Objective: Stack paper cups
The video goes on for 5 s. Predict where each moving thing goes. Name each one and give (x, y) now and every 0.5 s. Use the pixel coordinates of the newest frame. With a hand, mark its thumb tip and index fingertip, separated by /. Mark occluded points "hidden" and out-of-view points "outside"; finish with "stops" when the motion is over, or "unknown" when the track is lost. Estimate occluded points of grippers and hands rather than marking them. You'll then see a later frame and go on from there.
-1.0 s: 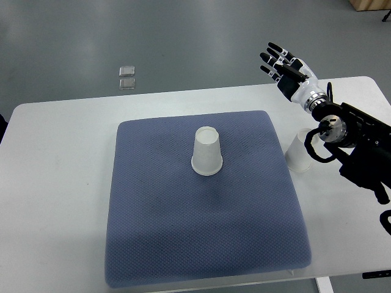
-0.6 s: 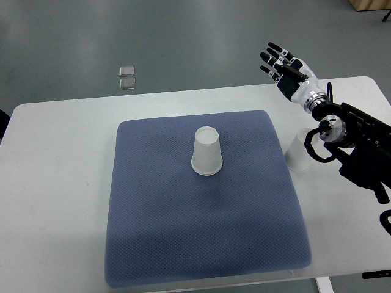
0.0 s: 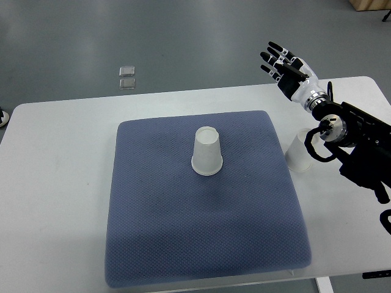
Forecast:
white paper cup: (302, 151) (302, 151) (302, 151) (302, 151) (302, 151) (302, 151) (302, 151) (303, 151) (303, 151) (302, 153) (302, 140)
black and white robot hand: (274, 65)/(269, 43) (276, 58)/(271, 36) (302, 32)/(305, 12) (319, 68)/(311, 41) (321, 134)/(298, 114) (311, 150)/(287, 134) (311, 153)/(288, 137) (310, 157)/(289, 140) (308, 159)/(289, 143) (301, 158)/(287, 146) (301, 145)/(288, 133)

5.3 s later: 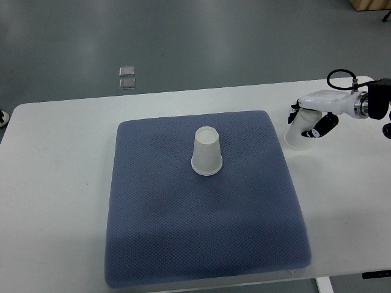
white paper cup: (302, 129) (265, 124) (229, 120) (207, 118) (209, 121) (209, 133) (207, 148) stops
black and white robot hand: (302, 134)/(289, 122) (266, 130)/(250, 120) (230, 126)/(211, 117) (209, 125)/(189, 116) (211, 127)/(192, 119) (214, 133)/(191, 122) (219, 132)/(192, 119) (213, 83)/(201, 56) (235, 31)/(243, 10) (246, 43)/(250, 28) (247, 54)/(256, 40)

